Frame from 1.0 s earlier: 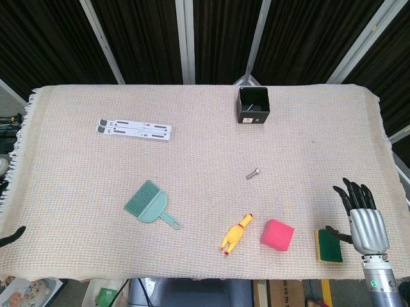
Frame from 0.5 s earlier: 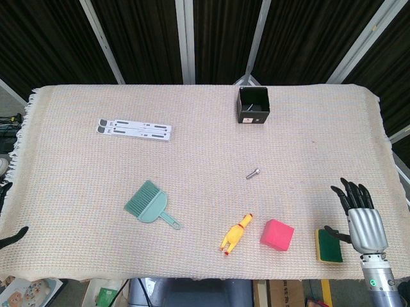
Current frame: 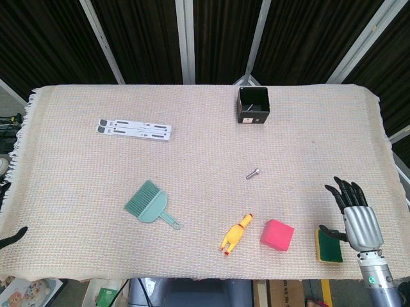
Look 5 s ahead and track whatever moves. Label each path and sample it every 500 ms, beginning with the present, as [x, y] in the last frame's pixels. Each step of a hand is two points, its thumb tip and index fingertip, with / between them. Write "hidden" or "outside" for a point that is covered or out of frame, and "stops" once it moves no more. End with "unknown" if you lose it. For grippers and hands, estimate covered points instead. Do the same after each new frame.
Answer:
right robot hand: [320, 226]/[325, 186] [295, 201]/[285, 166] [275, 185]/[263, 158] [262, 182]/[255, 163] [254, 180]/[250, 167] [251, 178]/[249, 168] [249, 179]/[248, 170] stops

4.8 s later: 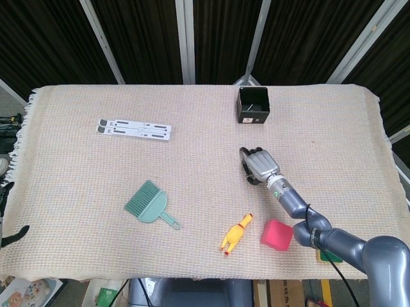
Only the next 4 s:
small silver bolt: [252, 174] [252, 173] [253, 172] [255, 169] [260, 166] stops
right robot hand: [249, 178]/[248, 173] [248, 177]/[248, 172] [248, 176]/[248, 171] [251, 172]/[251, 167] [257, 168]/[257, 163] [259, 167]/[258, 161] [259, 168]/[256, 159] [276, 160]/[273, 128] [315, 207]/[321, 168]

